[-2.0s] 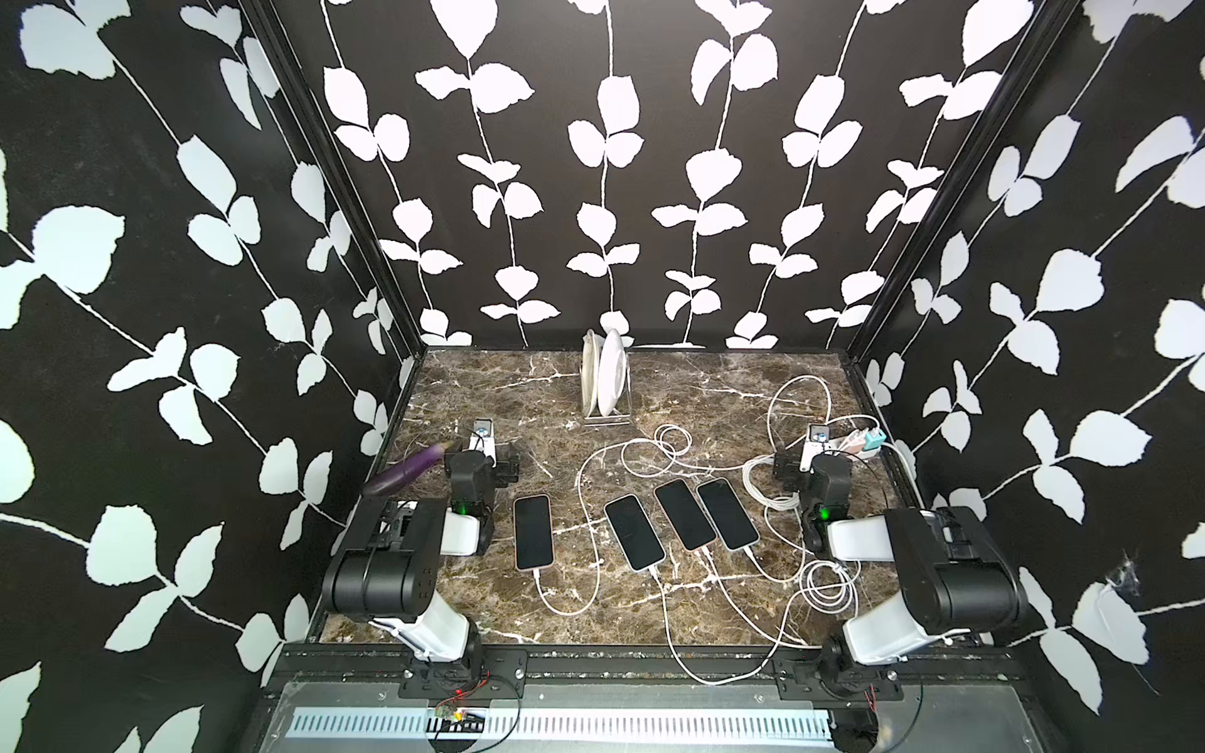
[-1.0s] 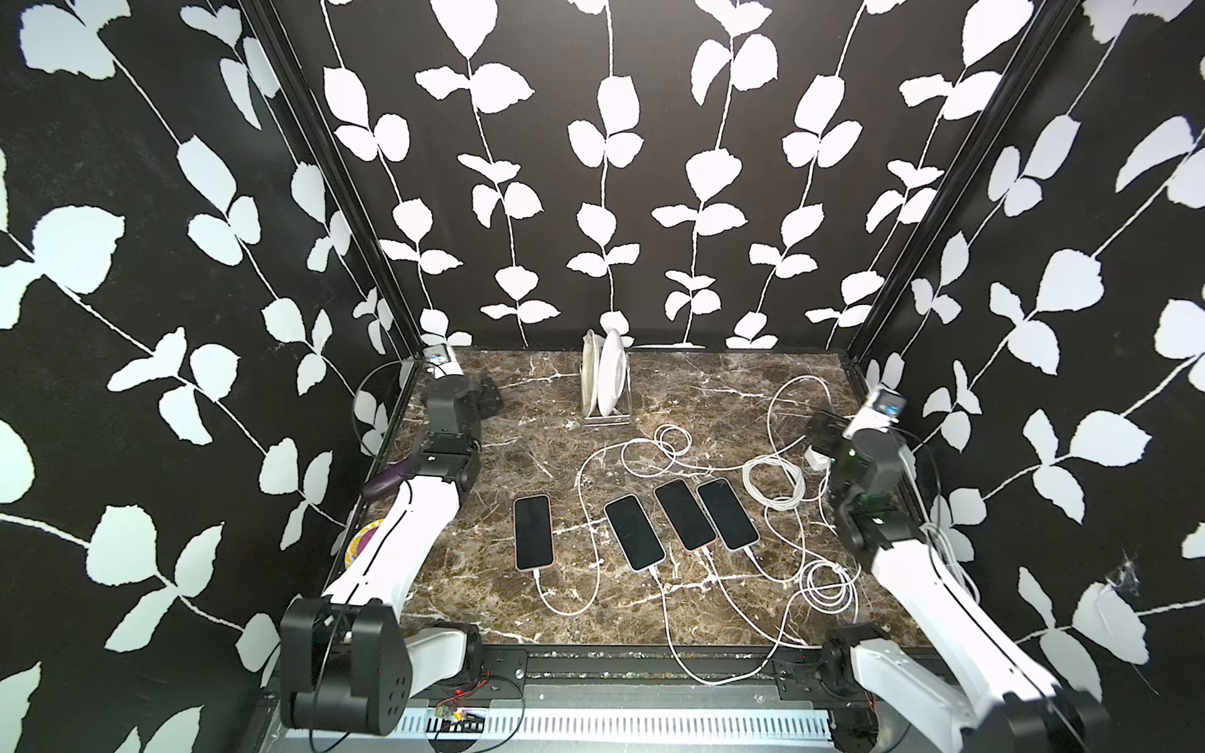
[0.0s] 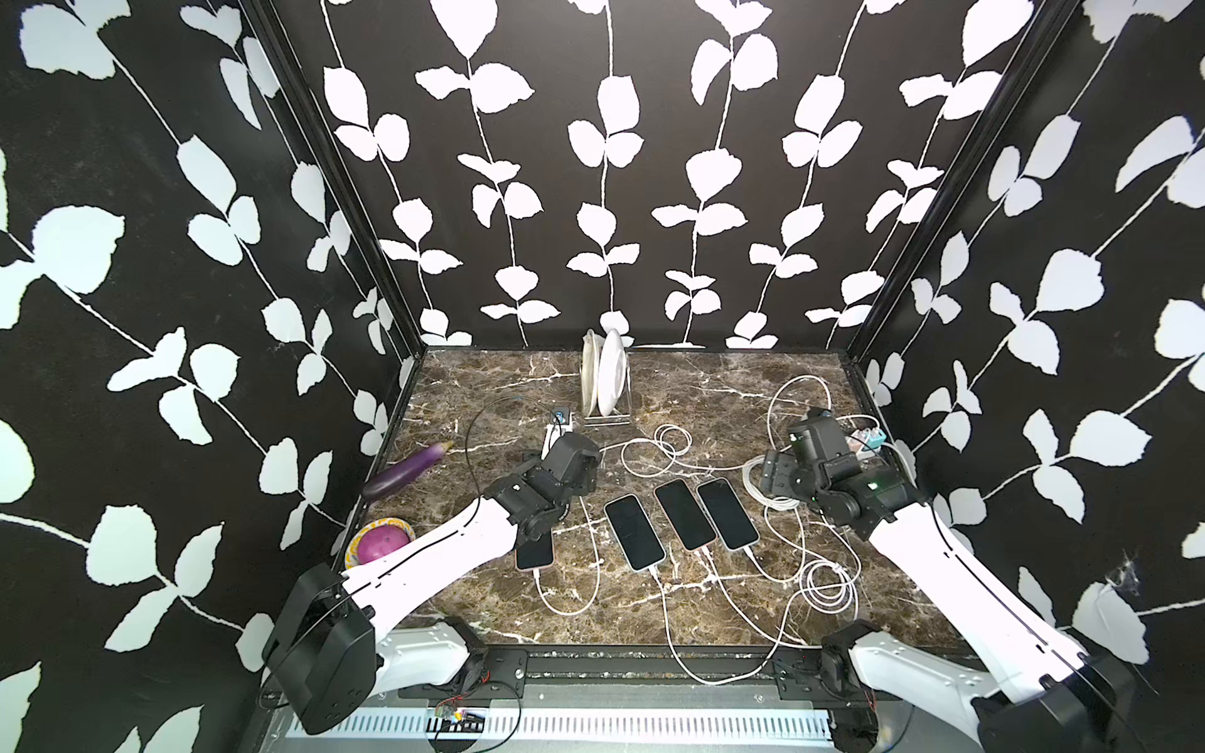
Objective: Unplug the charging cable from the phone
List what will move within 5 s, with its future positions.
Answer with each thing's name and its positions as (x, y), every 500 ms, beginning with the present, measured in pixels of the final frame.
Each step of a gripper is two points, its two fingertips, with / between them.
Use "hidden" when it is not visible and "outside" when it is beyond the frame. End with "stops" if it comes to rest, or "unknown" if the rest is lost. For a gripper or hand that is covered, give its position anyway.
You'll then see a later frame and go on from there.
left gripper: (535, 463)/(591, 474) (531, 467)/(587, 480) (527, 475)/(584, 488) (518, 495)/(574, 505) (510, 514)/(563, 520) (510, 524)/(566, 528) (507, 525)/(564, 526) (513, 523)/(559, 523) stops
right gripper: (761, 484)/(798, 459) (760, 489)/(797, 468) (761, 495)/(795, 474) (727, 509)/(751, 483) (686, 535)/(699, 504) (649, 549)/(653, 516) (629, 556)/(629, 522) stops

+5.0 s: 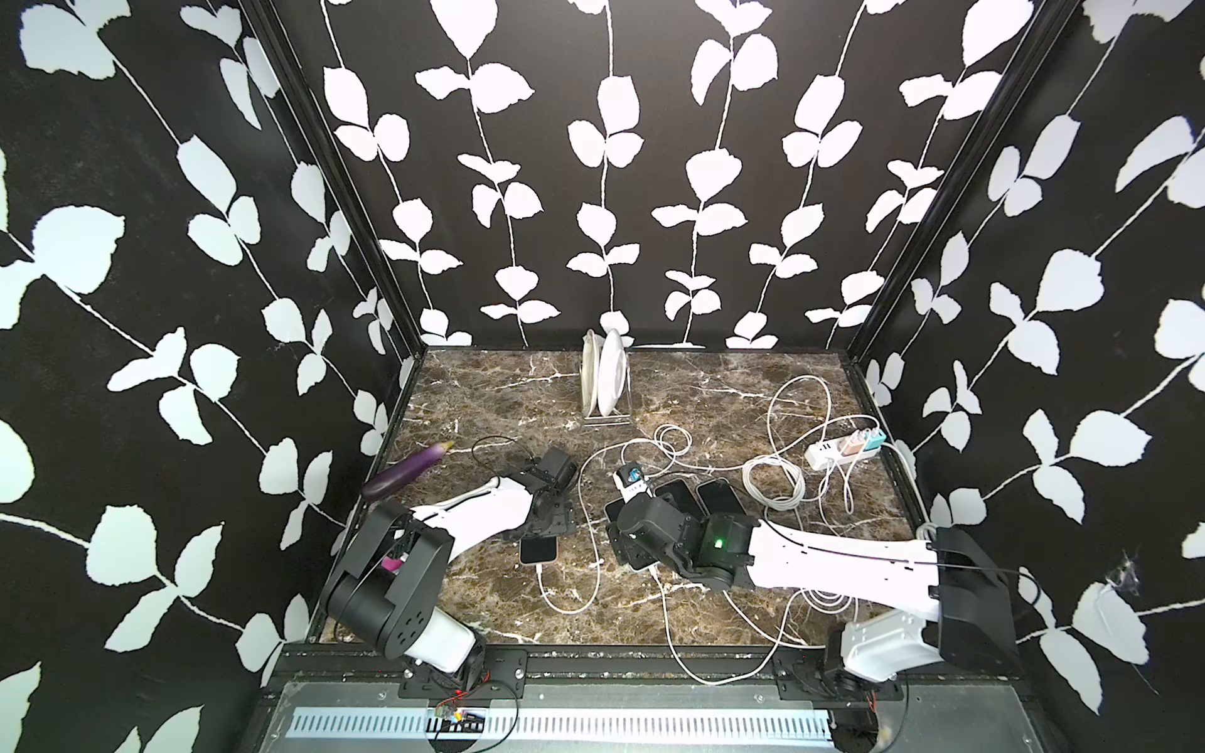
black phone with pale edge: (539, 527) (535, 532) (530, 537) (523, 539) (520, 537) (520, 537) (518, 533) stops
left gripper: (520, 523)/(561, 523) (515, 528)/(557, 528) (510, 533)/(553, 533) (502, 537)/(547, 534) (497, 537)/(542, 529) (497, 537)/(542, 529) (495, 533)/(540, 525) (495, 530)/(540, 522) (493, 526)/(537, 518) (488, 525)/(532, 516) (485, 533)/(536, 525)
right gripper: (619, 557)/(619, 523) (591, 578)/(598, 548) (560, 600)/(575, 575) (541, 606)/(560, 583) (529, 610)/(552, 589) (529, 602)/(548, 587) (529, 595)/(542, 585) (529, 590)/(538, 585) (528, 591)/(536, 587) (535, 604)/(545, 592) (570, 608)/(583, 579)

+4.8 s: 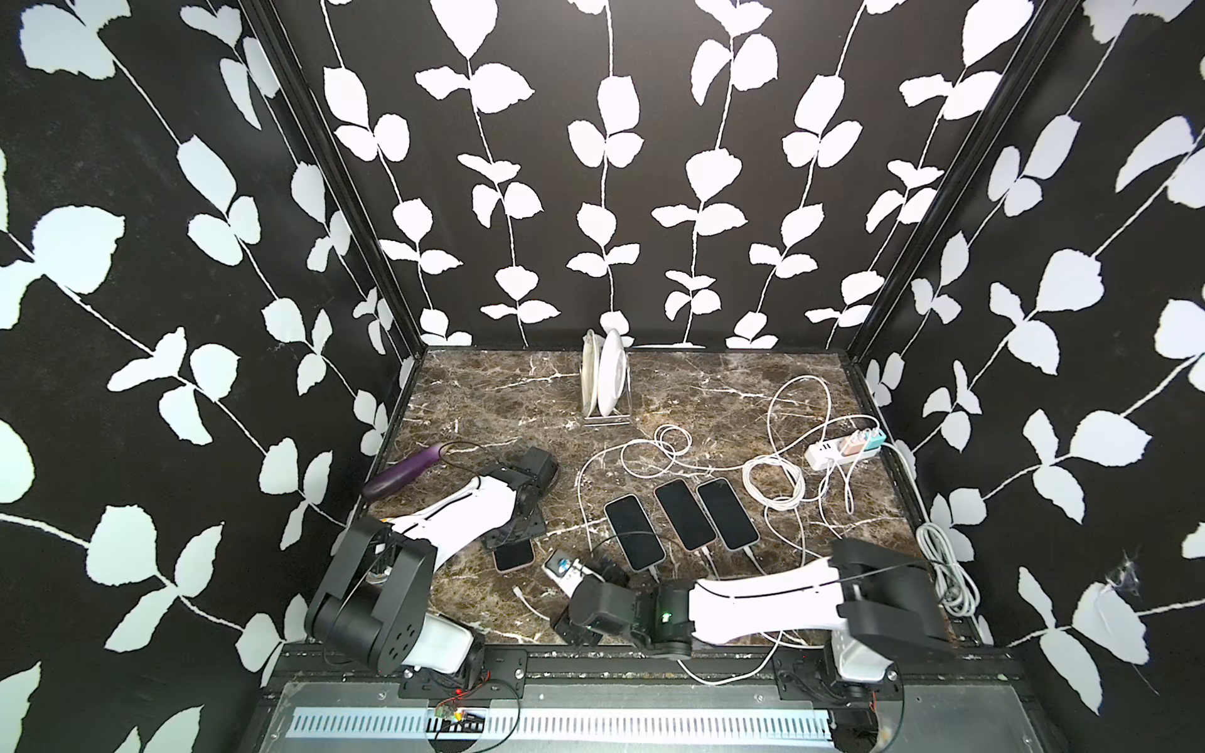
black phone with light blue edge: (635, 533) (635, 533) (635, 533) (635, 533) (635, 533) (632, 534) (631, 535) (631, 534) (628, 525) (628, 516) (631, 507)
left gripper: (488, 533)/(533, 525) (480, 535)/(542, 523) (484, 512)/(544, 501) (489, 521)/(548, 512) (489, 521)/(549, 512) (492, 524)/(551, 515) (495, 528)/(553, 521) (520, 534)/(565, 534) (575, 551)/(596, 558) (616, 574)/(627, 582) (631, 581)/(642, 591)
right gripper: (552, 623)/(567, 595) (606, 578)/(616, 548) (629, 569)/(650, 538) (612, 553)/(661, 531) (610, 552)/(661, 531) (611, 549)/(657, 531) (612, 548)/(653, 531) (613, 548)/(654, 530) (612, 540)/(653, 522) (611, 531)/(652, 515) (615, 525)/(655, 512)

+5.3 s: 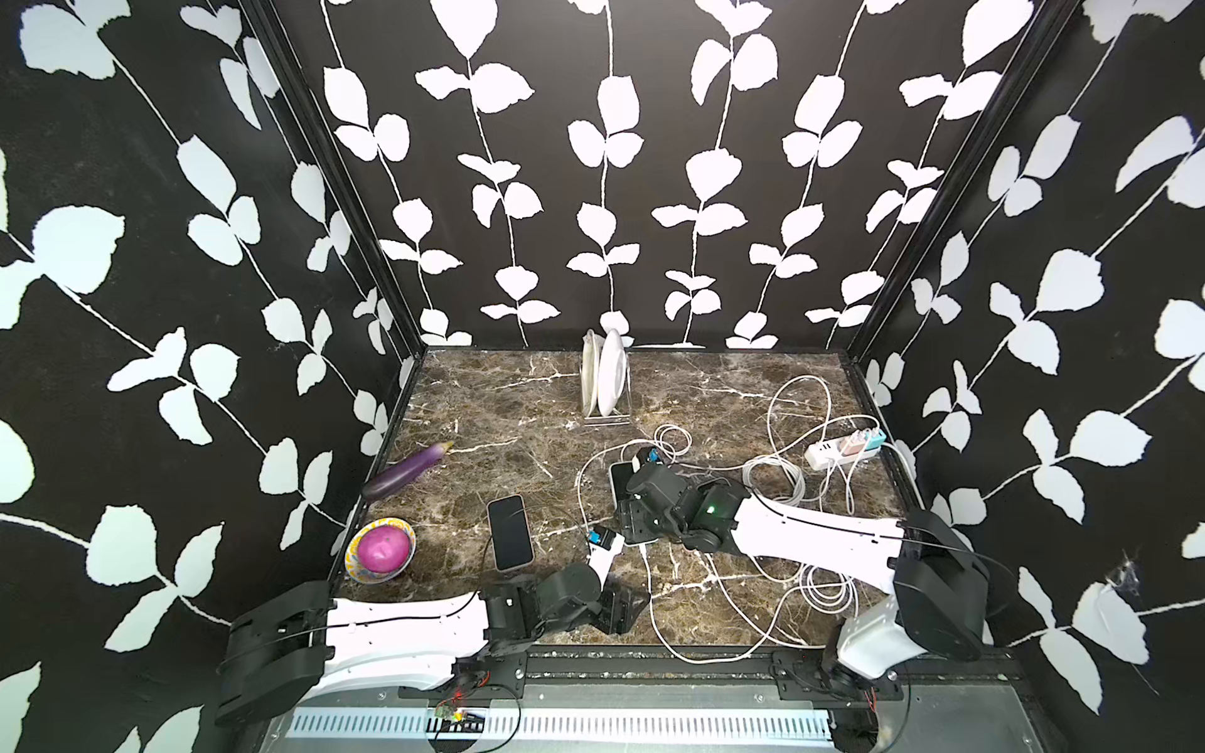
black phone with light blue edge: (633, 503) (638, 504) (639, 499) (623, 495) (626, 488) (630, 482) (632, 480) (610, 491) (608, 500) stops
left gripper: (640, 585)/(651, 597) (646, 581)/(657, 593) (648, 576)/(660, 587) (631, 578)/(642, 587) (631, 577)/(638, 585) (624, 572)/(632, 579) (615, 566)/(624, 573) (550, 522)/(577, 539) (526, 515)/(562, 532) stops
right gripper: (618, 521)/(657, 510) (621, 519)/(661, 512) (622, 517)/(662, 510) (606, 514)/(647, 510) (608, 505)/(650, 503) (611, 498)/(653, 495) (614, 494)/(655, 488) (591, 499)/(632, 491) (587, 507)/(631, 497) (584, 509)/(636, 499) (600, 508)/(662, 496)

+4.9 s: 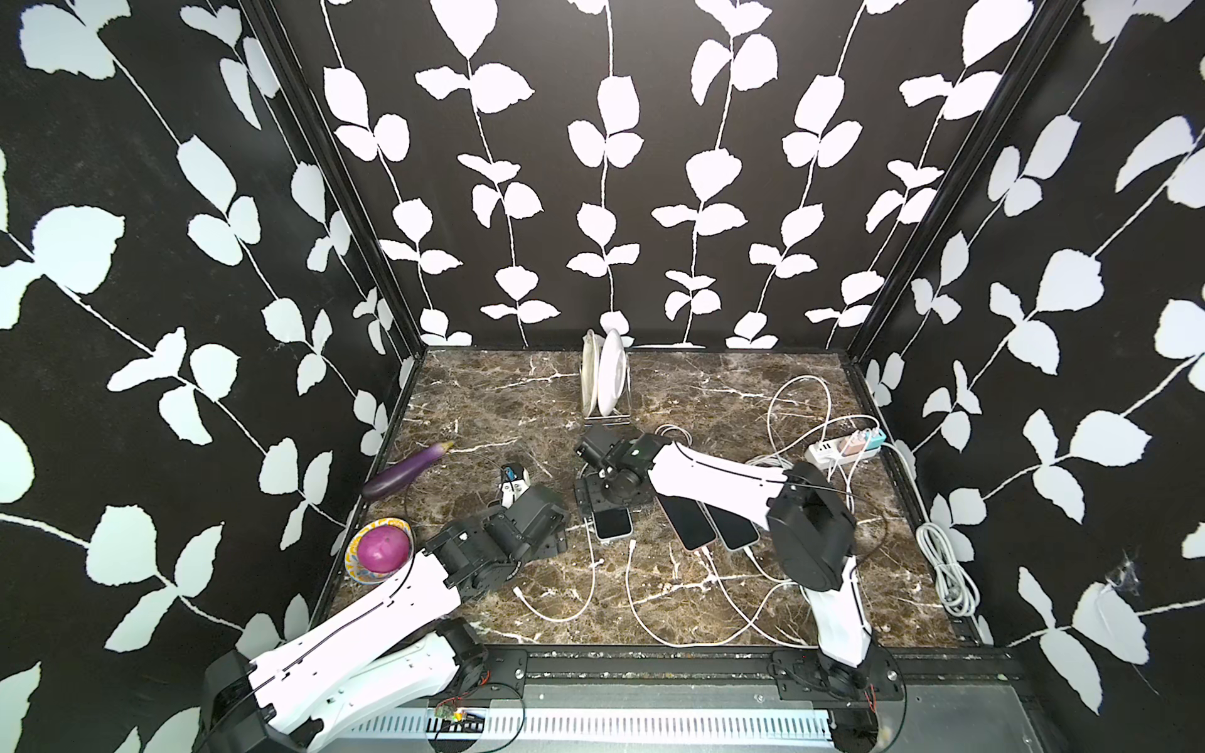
left gripper: (525, 521)/(565, 537) (544, 525)/(582, 537) (587, 527)/(625, 538) stops
right gripper: (578, 505)/(644, 493) (661, 518)/(712, 505) (689, 550)/(734, 529) (670, 541)/(722, 520) (663, 537)/(716, 516) (663, 535)/(717, 514) (658, 530)/(713, 509) (654, 521)/(710, 501) (650, 508)/(705, 491) stops

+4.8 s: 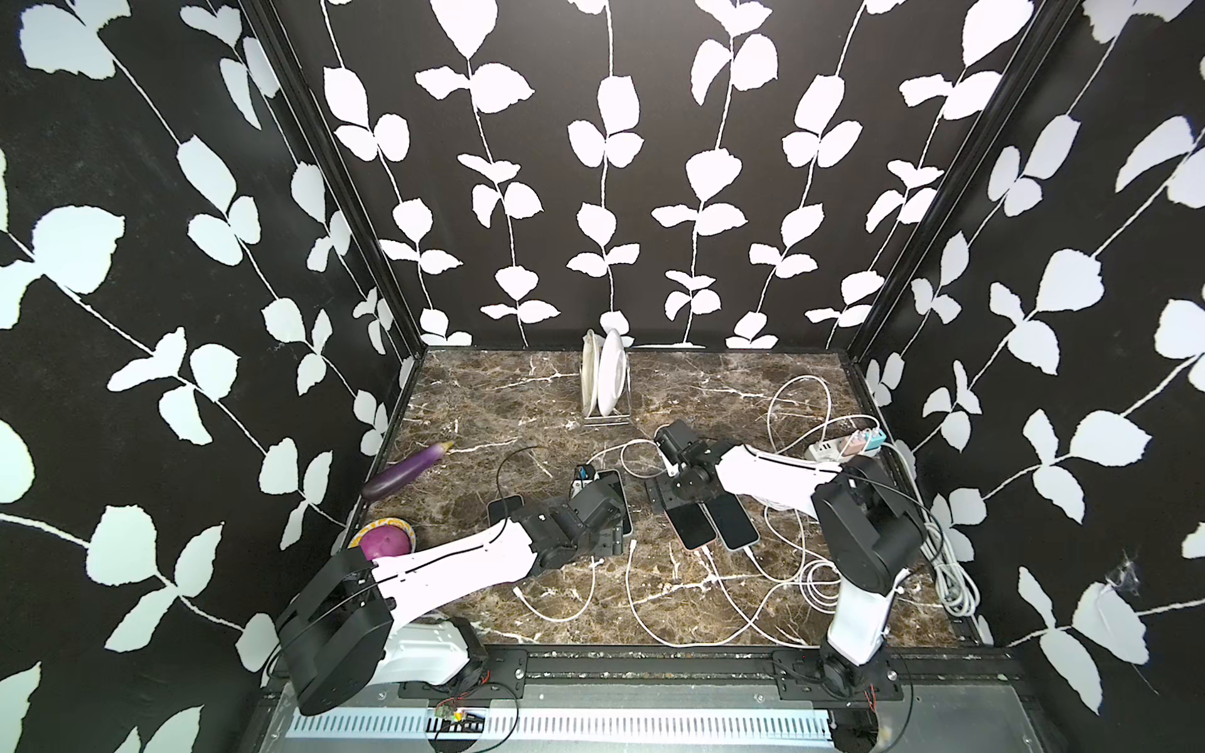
left gripper: (586, 531)/(623, 542) (586, 528)/(623, 539) (586, 532)/(623, 543) (591, 538)/(627, 549) (602, 542)/(632, 554) (623, 546)/(644, 557) (647, 549)/(662, 560) (663, 551)/(677, 563) (678, 553)/(692, 566) stops
right gripper: (651, 503)/(702, 486) (660, 521)/(705, 505) (662, 529)/(704, 513) (661, 529)/(702, 514) (664, 534)/(705, 520) (667, 530)/(709, 519) (669, 518)/(710, 511) stops

